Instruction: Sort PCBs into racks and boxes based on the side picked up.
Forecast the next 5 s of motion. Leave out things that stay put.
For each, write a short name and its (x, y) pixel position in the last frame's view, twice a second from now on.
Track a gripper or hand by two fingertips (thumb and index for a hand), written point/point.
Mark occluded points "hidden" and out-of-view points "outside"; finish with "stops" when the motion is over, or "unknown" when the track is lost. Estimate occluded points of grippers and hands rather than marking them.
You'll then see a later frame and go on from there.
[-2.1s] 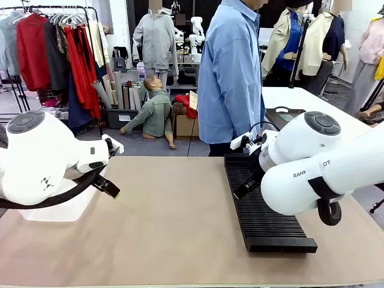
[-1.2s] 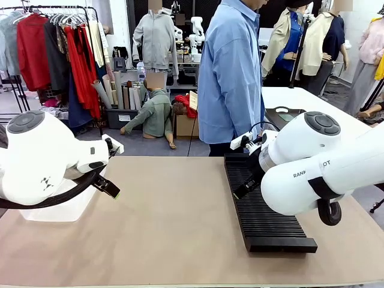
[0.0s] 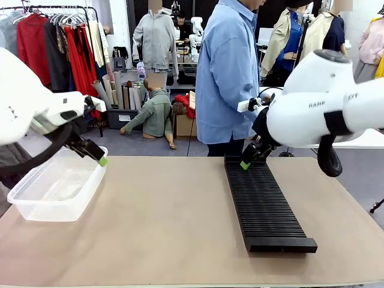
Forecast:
black tray: hidden (289, 118) (266, 112) (224, 124) (186, 135) (176, 140) (182, 141) (179, 141) (175, 141) (171, 141) (168, 141)
green circuit board: hidden hidden (259, 115) (207, 126) (166, 136) (156, 142) (168, 135) (173, 133) (176, 132) (176, 132) (172, 133)
green circuit board: hidden hidden (268, 109) (235, 123) (202, 136) (194, 142) (199, 142) (196, 142) (191, 141) (187, 140) (185, 139)
hand on the left: outside outside (247, 116)/(245, 121) (186, 121)/(182, 126) (158, 123)/(146, 128) (169, 137)/(142, 142) (171, 131)/(156, 133) (173, 129)/(162, 130) (175, 127)/(166, 129) (175, 125)/(166, 128) (171, 126)/(163, 128)
hand on the right: outside outside (274, 99)/(270, 102) (250, 116)/(254, 122) (222, 129)/(226, 136) (216, 135)/(220, 143) (221, 137)/(224, 145) (218, 136)/(221, 144) (213, 134)/(216, 142) (208, 132)/(212, 140) (205, 131)/(210, 138)
robot's left gripper: (105, 165)/(87, 156) (101, 154)/(88, 152) (89, 137)/(90, 146) (82, 133)/(83, 150) (71, 125)/(73, 144) stops
robot's right gripper: (263, 156)/(244, 165) (269, 152)/(250, 152) (280, 144)/(268, 132) (296, 141)/(292, 122) (307, 139)/(307, 117) stops

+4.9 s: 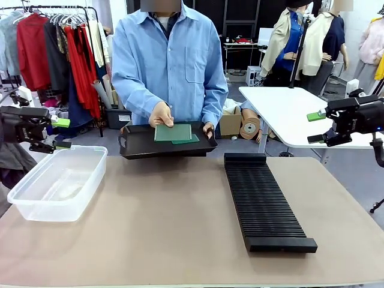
green circuit board: (173, 133) (171, 137) (175, 135) (178, 136) (181, 134) (181, 134) (182, 136) (182, 137) (185, 137) (187, 138) (188, 138)
green circuit board: (185, 139) (186, 140) (187, 141) (190, 142) stops
hand on the left: (172, 125)/(163, 128) (170, 130)/(161, 131) (174, 128)/(166, 130) (176, 128)/(168, 130) (179, 127)/(171, 129) (180, 127)/(171, 130) (181, 129)/(172, 131) (181, 130)/(173, 132) (183, 130)/(174, 132) stops
hand on the right: (205, 130)/(209, 137) (206, 133)/(211, 140) (208, 133)/(212, 141) (212, 134)/(215, 143) stops
robot's right gripper: (308, 140)/(308, 119) (308, 140)/(308, 119) (306, 142)/(306, 120) (293, 149)/(292, 128) (278, 151)/(276, 130) (263, 151)/(260, 131) (242, 152)/(241, 133) (225, 150)/(224, 131) (212, 150)/(212, 131) (203, 146)/(204, 127) (197, 145)/(199, 127)

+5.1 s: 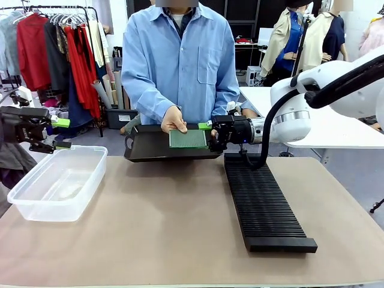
hand on the left: (185, 131)/(176, 133) (186, 132)/(177, 134) (187, 132)/(178, 134) (187, 131)/(178, 134) (187, 133)/(179, 136) (182, 128)/(180, 133) (160, 132)/(160, 138) (129, 140)/(127, 147) (126, 137)/(125, 144) (122, 136)/(124, 144) (122, 136)/(124, 145)
robot's right gripper: (197, 145)/(199, 127) (196, 141)/(197, 127) (194, 136)/(195, 132) (195, 135)/(195, 135) stops

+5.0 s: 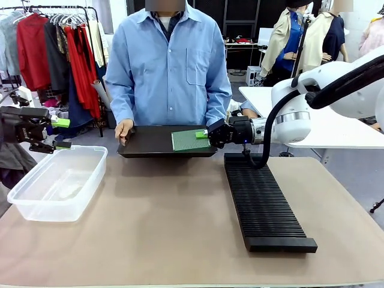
green circuit board: (191, 140) (214, 131) (235, 132) (248, 137) (264, 143) (265, 148) (261, 154) (258, 159) (256, 163) (254, 166) (253, 167)
robot's right gripper: (197, 136)/(197, 136) (220, 127)/(220, 126) (241, 128)/(241, 128) (254, 133)/(254, 133) (273, 140)/(273, 140) (270, 147)/(270, 147) (266, 152)/(266, 152) (264, 157)/(264, 157) (262, 160)/(262, 160) (259, 164)/(259, 164) (259, 164)/(259, 165)

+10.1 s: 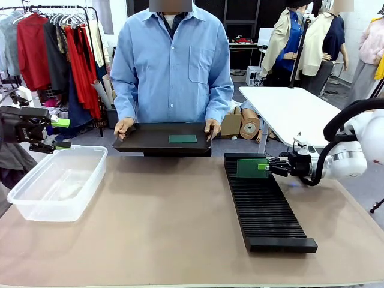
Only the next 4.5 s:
hand on the right: (206, 131)/(209, 140) (198, 132)/(202, 140) (189, 134)/(194, 141) (185, 134)/(193, 139) (186, 133)/(194, 135) (186, 131)/(192, 134) (188, 129)/(184, 132) (188, 128)/(183, 127) (188, 130)/(185, 125) (191, 133)/(183, 125)
robot's right gripper: (257, 166)/(257, 167) (258, 167)/(258, 167) (258, 167)/(258, 167) (258, 167)/(258, 167) (258, 166)/(258, 167) (258, 163)/(261, 167) (259, 161)/(265, 169) stops

